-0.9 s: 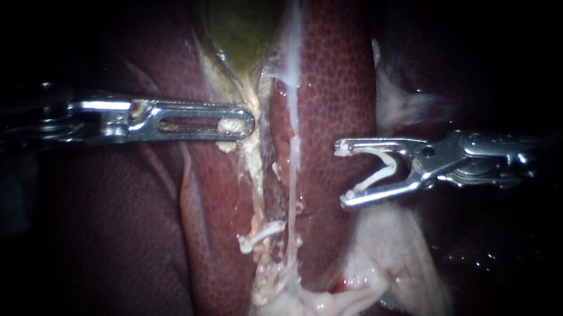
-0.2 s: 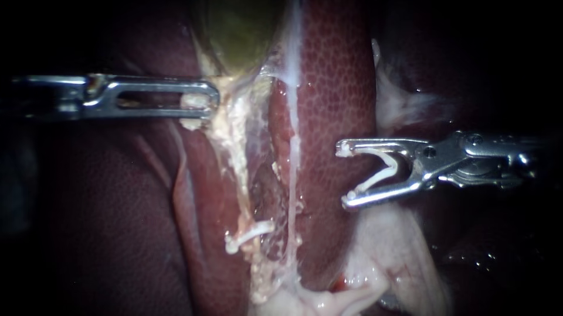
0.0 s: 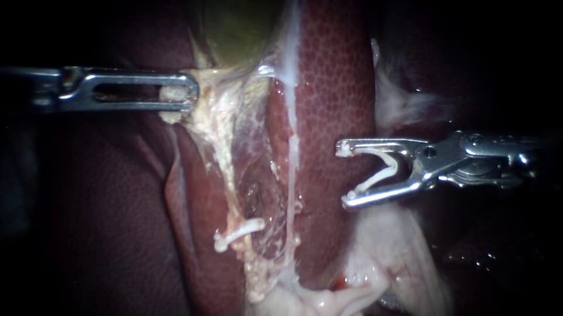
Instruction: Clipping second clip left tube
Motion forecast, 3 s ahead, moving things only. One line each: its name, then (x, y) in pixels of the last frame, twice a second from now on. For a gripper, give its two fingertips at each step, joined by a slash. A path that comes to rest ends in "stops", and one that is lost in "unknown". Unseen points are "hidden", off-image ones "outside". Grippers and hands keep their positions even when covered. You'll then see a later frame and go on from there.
white open surgical clip: (370, 170) (328, 185) (288, 196) (259, 204) (245, 216) (233, 226) (230, 229)
right gripper: (337, 145)/(344, 204) (296, 159)/(303, 218) (258, 171)/(264, 229) (232, 181)/(236, 237) (217, 195)/(221, 251) (206, 206)/(213, 260) (201, 213)/(210, 261)

